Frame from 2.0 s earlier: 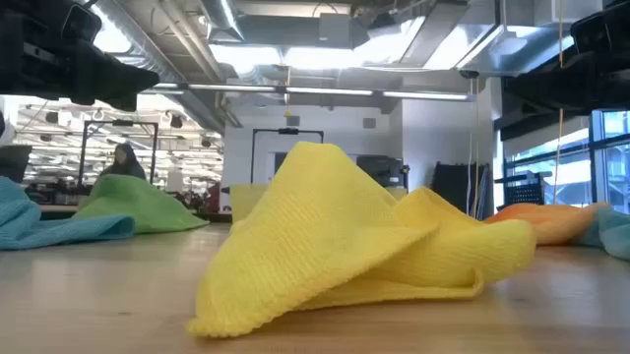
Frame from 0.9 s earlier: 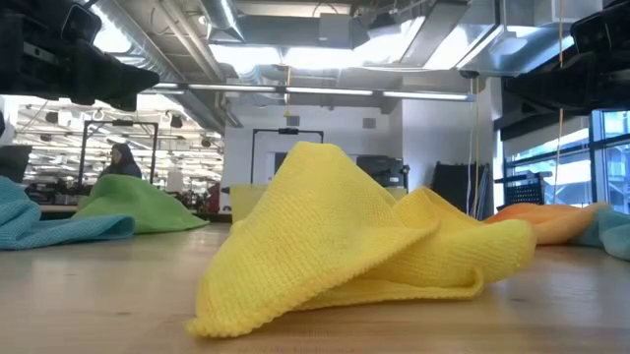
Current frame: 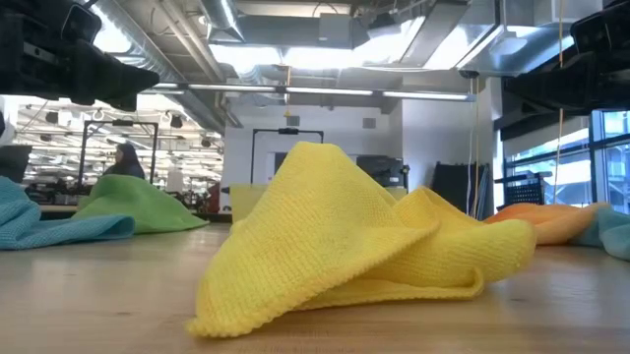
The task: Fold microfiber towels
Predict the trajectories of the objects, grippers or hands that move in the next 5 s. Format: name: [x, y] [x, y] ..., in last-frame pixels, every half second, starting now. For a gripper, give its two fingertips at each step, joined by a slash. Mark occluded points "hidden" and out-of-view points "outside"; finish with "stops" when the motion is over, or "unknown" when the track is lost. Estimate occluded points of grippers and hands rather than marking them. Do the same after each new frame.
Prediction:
robot's right gripper: [510, 84]/[506, 85] [510, 84]/[506, 85] [510, 84]/[506, 85] [510, 84]/[506, 85] [510, 84]/[506, 85] [510, 84]/[506, 85] [510, 84]/[506, 85] [510, 84]/[506, 85] [515, 24]/[512, 27] [494, 51]/[493, 52] [515, 13]/[512, 17]

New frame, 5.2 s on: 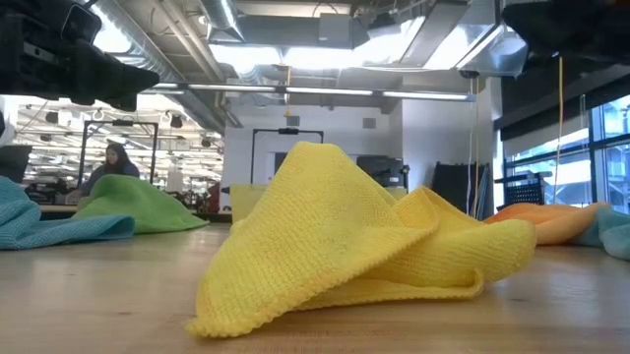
yellow microfiber towel: [348, 246] [348, 246] [348, 246] [348, 246] [348, 246] [348, 246] [348, 246] [348, 246] [348, 246] [332, 242] [319, 232]
robot's left gripper: [155, 81]/[155, 81] [155, 81]/[155, 81] [155, 81]/[155, 81] [155, 81]/[155, 81] [155, 81]/[155, 81] [155, 81]/[155, 81] [155, 81]/[155, 81] [155, 81]/[155, 81] [156, 76]/[156, 76] [156, 74]/[156, 74] [156, 34]/[156, 34]
robot's right gripper: [504, 9]/[501, 12] [483, 19]/[479, 24] outside/[478, 2] [479, 8]/[448, 43] [423, 5]/[393, 41] [424, 93]/[377, 106] [487, 19]/[409, 43] [453, 162]/[365, 147] [424, 220]/[350, 193] [378, 298]/[327, 257] [331, 262]/[322, 253]

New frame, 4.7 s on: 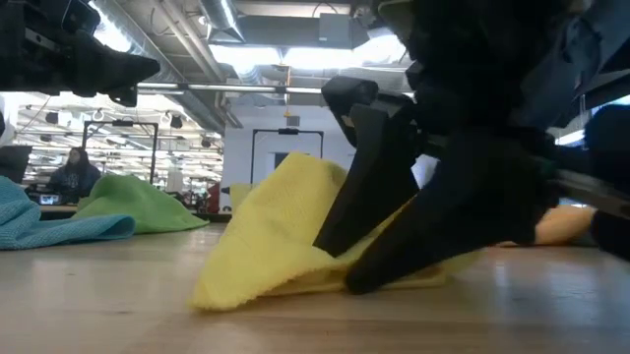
yellow microfiber towel: [323, 239] [317, 228] [319, 207] [321, 194] [320, 195] [321, 197] [325, 193] [329, 189] stops
robot's left gripper: [156, 68]/[156, 68] [152, 16]/[152, 16] [153, 14]/[153, 14] [167, 57]/[167, 57] outside outside outside [307, 7]/outside [305, 43]/[304, 31] [307, 77]/[312, 71] [312, 6]/[313, 4]
robot's right gripper: [352, 279]/[324, 253] [323, 241]/[317, 234] [332, 141]/[327, 138] [313, 121]/[310, 119] [309, 128]/[308, 125] [325, 147]/[325, 144] [333, 83]/[333, 83] [343, 115]/[344, 114] [344, 115]/[344, 115] [345, 117]/[345, 116] [350, 123]/[350, 122]

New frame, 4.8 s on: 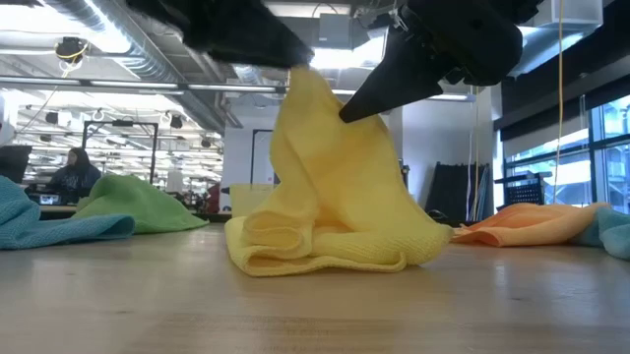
yellow microfiber towel: [332, 189] [332, 189] [332, 190] [333, 191] [333, 190] [333, 189] [332, 175] [320, 135] [300, 121] [277, 124] [265, 133]
robot's left gripper: [308, 59]/[311, 54] outside [307, 77]/[312, 62] [313, 100]/[327, 77] [317, 95]/[323, 84] [320, 88]/[320, 88] [318, 15]/[318, 15] outside outside outside outside
robot's right gripper: [346, 119]/[347, 118] [350, 123]/[350, 122] [349, 122]/[349, 121] [349, 122]/[349, 121] [349, 122]/[350, 121] [349, 122]/[350, 120] [368, 175]/[377, 170] [368, 179]/[375, 174] [378, 157]/[378, 153] [393, 92]/[385, 104] [362, 116]/[357, 138]

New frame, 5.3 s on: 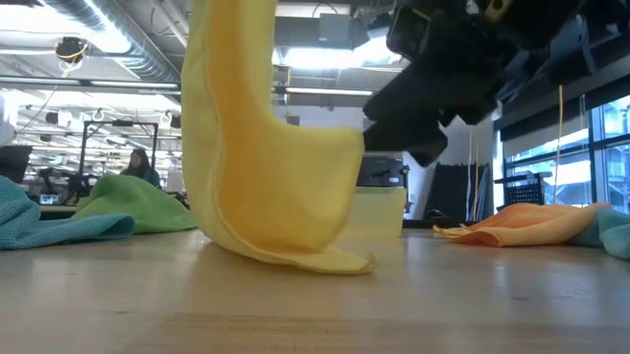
yellow microfiber towel: [260, 138] [260, 131] [259, 133] [259, 132] [278, 118] [336, 108] [331, 110] [316, 115] [311, 145] [318, 190] [320, 208]
robot's left gripper: outside outside outside outside outside outside outside outside outside [208, 77]/[208, 77] [240, 115]/[240, 115]
robot's right gripper: [371, 114]/[360, 144] [365, 28]/[345, 76] [350, 62]/[340, 98] [334, 90]/[334, 92] [369, 1]/[369, 1] outside outside outside outside [451, 54]/[451, 54] [436, 101]/[436, 101]

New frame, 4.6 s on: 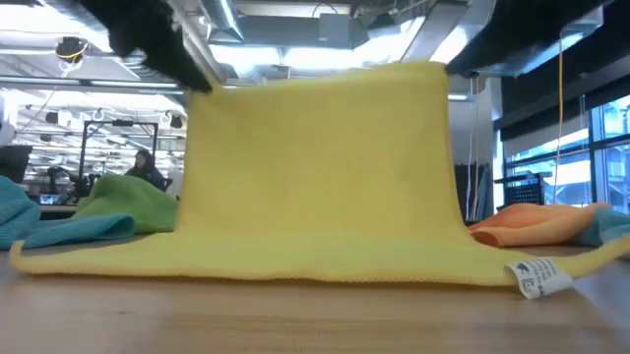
yellow microfiber towel: [320, 199] [320, 210] [320, 222] [320, 233] [320, 238] [320, 242] [325, 251] [325, 252] [326, 253] [330, 252] [332, 248]
robot's left gripper: [210, 95]/[210, 95] [241, 111]/[241, 111] [207, 63]/[207, 63] [171, 143]/[171, 143] [153, 163]/[153, 163] [139, 170]/[135, 171] [79, 190]/[45, 189] [161, 173]/[145, 176] [217, 172]/[212, 173] [170, 237]/[170, 237] [207, 221]/[207, 221]
robot's right gripper: [448, 75]/[448, 75] [440, 98]/[440, 98] [469, 84]/[469, 84] [500, 168]/[500, 168] [593, 227]/[591, 227] [597, 228]/[567, 223] outside/[622, 237] [548, 225]/[520, 220] [458, 219]/[448, 215] [469, 256]/[465, 254] [438, 231]/[437, 229]

